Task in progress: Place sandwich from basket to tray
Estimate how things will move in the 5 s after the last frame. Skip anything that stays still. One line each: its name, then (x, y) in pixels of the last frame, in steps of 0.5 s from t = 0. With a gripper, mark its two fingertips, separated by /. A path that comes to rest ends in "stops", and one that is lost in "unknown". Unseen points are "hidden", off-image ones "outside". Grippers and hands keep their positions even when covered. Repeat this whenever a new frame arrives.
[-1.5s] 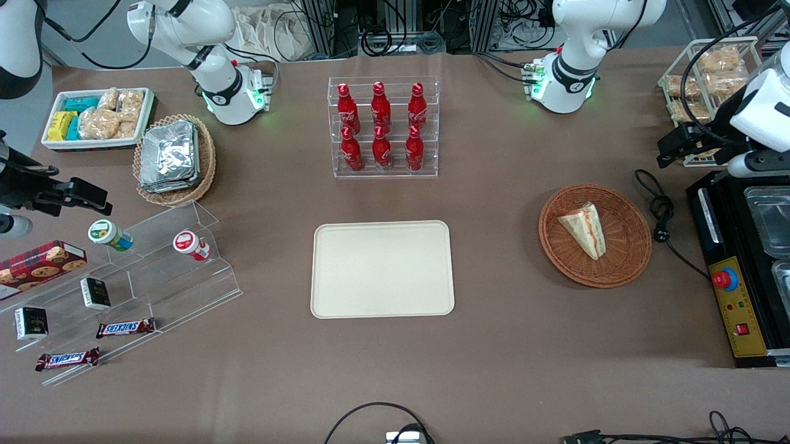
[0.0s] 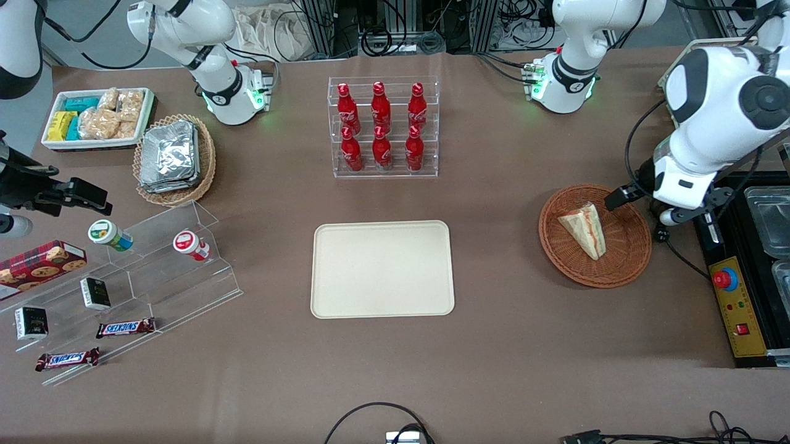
wrapped triangular sandwich: (585, 229) (585, 229) (585, 229) (585, 229) (585, 229) (574, 230) (549, 232) (524, 234) (484, 243) (446, 251) (429, 259)
gripper: (610, 207)/(644, 192) (593, 211)/(623, 197) (583, 220)/(611, 206) (577, 230)/(603, 215) (578, 229)/(593, 220) (582, 223)/(592, 217) (578, 213)/(591, 210) (534, 211)/(542, 211) (478, 223)/(486, 223) (443, 234)/(451, 234) (429, 245)/(436, 246)

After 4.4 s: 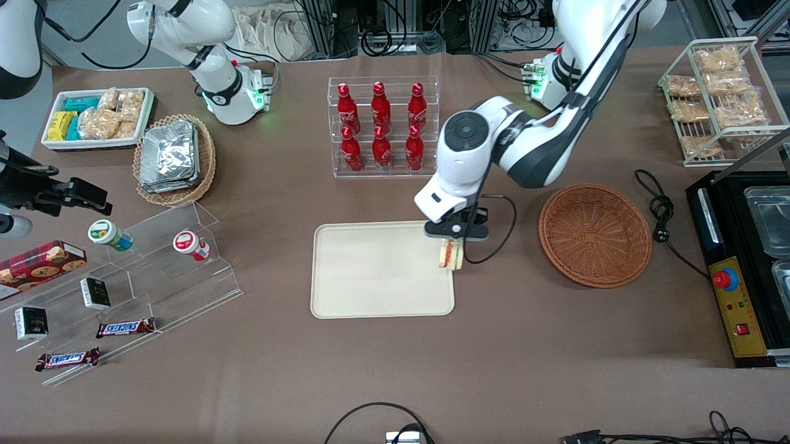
wrapped triangular sandwich: (451, 249) (429, 259) (428, 257) (427, 256) hidden hidden (427, 255) stops
gripper: (450, 231)/(458, 231) (430, 245)/(437, 246) (424, 246)/(432, 247) (423, 246)/(433, 248) (415, 247)/(441, 250) (424, 270)/(461, 269) (473, 292)/(515, 284) (530, 290)/(574, 278) (576, 270)/(624, 260) (641, 233)/(695, 229) (678, 183)/(736, 183)

